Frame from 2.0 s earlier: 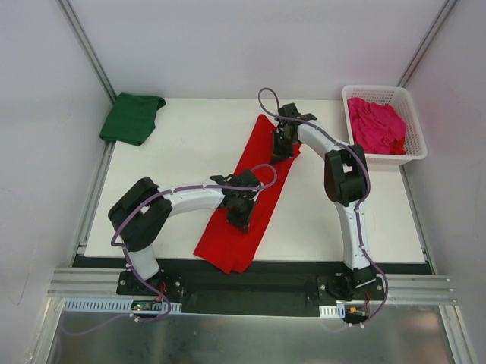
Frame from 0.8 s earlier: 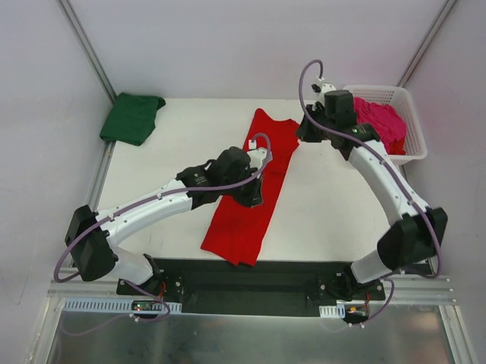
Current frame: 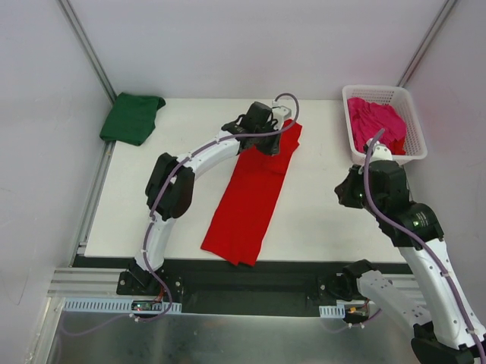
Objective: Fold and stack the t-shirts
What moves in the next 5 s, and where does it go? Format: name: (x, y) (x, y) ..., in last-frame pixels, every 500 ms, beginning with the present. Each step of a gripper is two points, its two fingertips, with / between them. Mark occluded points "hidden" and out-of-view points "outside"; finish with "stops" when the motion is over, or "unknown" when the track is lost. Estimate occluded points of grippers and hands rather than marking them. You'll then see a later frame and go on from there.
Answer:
red t-shirt: (251, 189) (251, 189) (251, 189) (249, 188) (244, 183) (240, 180) (238, 178) stops
robot's left gripper: (280, 152)/(280, 152) (277, 144)/(277, 144) (263, 152)/(263, 152) (256, 156)/(257, 156) (241, 150)/(241, 150) (235, 148)/(235, 148) (227, 145)/(228, 145) (229, 131)/(229, 131) (215, 150)/(222, 151) (196, 196)/(207, 195) (197, 202)/(207, 202)
robot's right gripper: (337, 189)/(337, 189) (338, 196)/(338, 196) (338, 196)/(338, 196) (338, 199)/(338, 199) (338, 200)/(338, 200) (338, 201)/(338, 201) (338, 201)/(338, 201) (336, 207)/(336, 207) (319, 210)/(326, 211) (279, 219)/(287, 217) (254, 203)/(262, 201)

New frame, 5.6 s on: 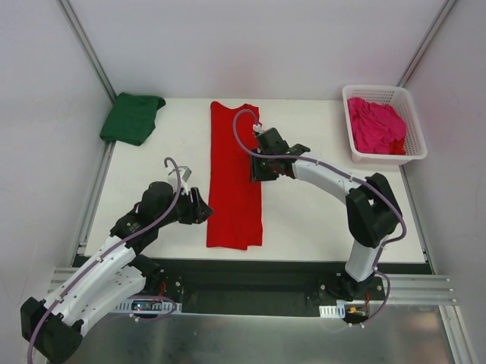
robot's left gripper: (204, 209)/(213, 210) (221, 219)/(232, 223) (225, 220)/(236, 225) (224, 218)/(235, 223) (224, 218)/(235, 223) (223, 218)/(234, 223) (224, 219)/(237, 225) (235, 222)/(248, 231) (239, 230)/(243, 233) (240, 232)/(240, 232) (246, 229)/(246, 229)
robot's right gripper: (251, 180)/(258, 180) (246, 172)/(252, 171) (244, 179)/(250, 178) (242, 181)/(248, 181) (240, 181)/(246, 180) (240, 183)/(246, 182) stops

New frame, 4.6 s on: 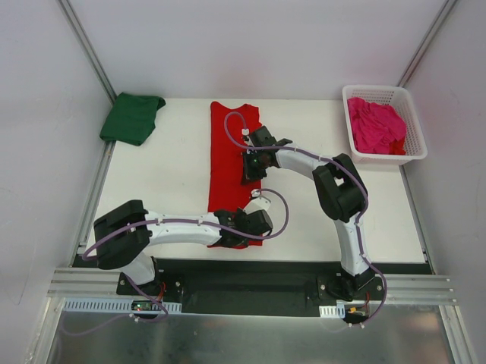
robot's left gripper: (241, 231)/(241, 232) (246, 228)/(246, 228) (245, 228)/(245, 228) (249, 226)/(250, 226) (253, 227)/(253, 227) (257, 229)/(258, 229) (260, 233)/(260, 233) (260, 235)/(262, 237) (260, 228)/(275, 241) (245, 208)/(268, 220) (228, 226)/(240, 230)
robot's right gripper: (242, 183)/(242, 183) (243, 183)/(243, 183) (244, 178)/(244, 178) (247, 176)/(247, 176) (250, 177)/(250, 177) (253, 177)/(253, 177) (256, 179)/(256, 179) (256, 179)/(256, 179) (255, 178)/(261, 177) (266, 177)/(274, 176) (266, 205)/(266, 205)

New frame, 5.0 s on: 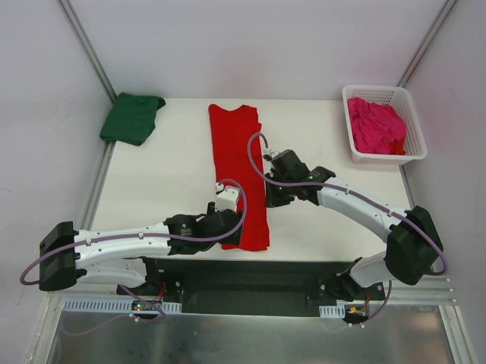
robot's left gripper: (226, 225)/(241, 230) (239, 232)/(240, 232) (235, 239)/(236, 239) (236, 242)/(236, 242) (232, 245)/(233, 245) (235, 226)/(245, 229) (212, 239)/(226, 242) (208, 245)/(222, 246) (209, 247)/(224, 247) (215, 246)/(229, 246) (215, 247)/(229, 247)
robot's right gripper: (266, 204)/(267, 204) (260, 200)/(260, 200) (252, 179)/(252, 179) (254, 178)/(254, 178) (257, 177)/(257, 177) (273, 185)/(278, 184) (269, 236)/(284, 234) (260, 242)/(275, 243) (255, 244)/(269, 246) (250, 247)/(264, 249) (252, 250)/(258, 250)

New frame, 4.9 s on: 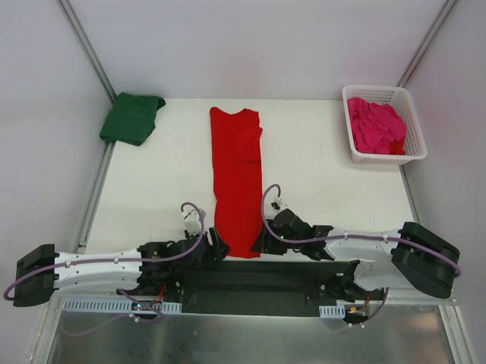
red t-shirt: (238, 182) (238, 182) (238, 182) (238, 181) (239, 176) (240, 172) (239, 172) stops
robot's left gripper: (215, 247)/(229, 247) (216, 246)/(225, 247) (219, 247)/(222, 247) (226, 238)/(228, 238) (221, 216)/(224, 217) (213, 204)/(217, 204) (211, 218)/(221, 219) (211, 226)/(223, 226) (213, 232)/(223, 231) (222, 243)/(229, 242) (231, 248)/(238, 247)
robot's right gripper: (251, 249)/(258, 250) (254, 250)/(257, 251) (256, 251)/(256, 251) (254, 245)/(254, 245) (264, 220)/(264, 220) (267, 202)/(267, 202) (264, 208)/(264, 208) (252, 214)/(252, 214) (247, 219)/(247, 219) stops

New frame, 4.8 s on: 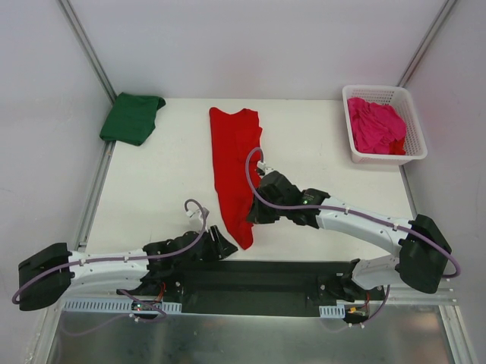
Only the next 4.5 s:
red t-shirt: (237, 175) (238, 175) (238, 175) (238, 175) (238, 174) (238, 174) (237, 172) (237, 168) (237, 162) (237, 159)
robot's left gripper: (229, 248)/(236, 247) (235, 250)/(241, 248) (240, 246)/(245, 244) (245, 246)/(250, 244) (247, 245)/(247, 245) (241, 242)/(241, 242) (223, 233)/(224, 233) (220, 222)/(220, 222) (217, 201)/(217, 201) (216, 181)/(216, 181)
robot's right gripper: (248, 219)/(248, 219) (252, 219)/(252, 219) (254, 220)/(254, 220) (256, 220)/(257, 220) (258, 220)/(258, 220) (258, 220)/(258, 220) (258, 220)/(258, 220) (256, 214)/(256, 214) (257, 191)/(257, 191) (255, 179)/(255, 179)

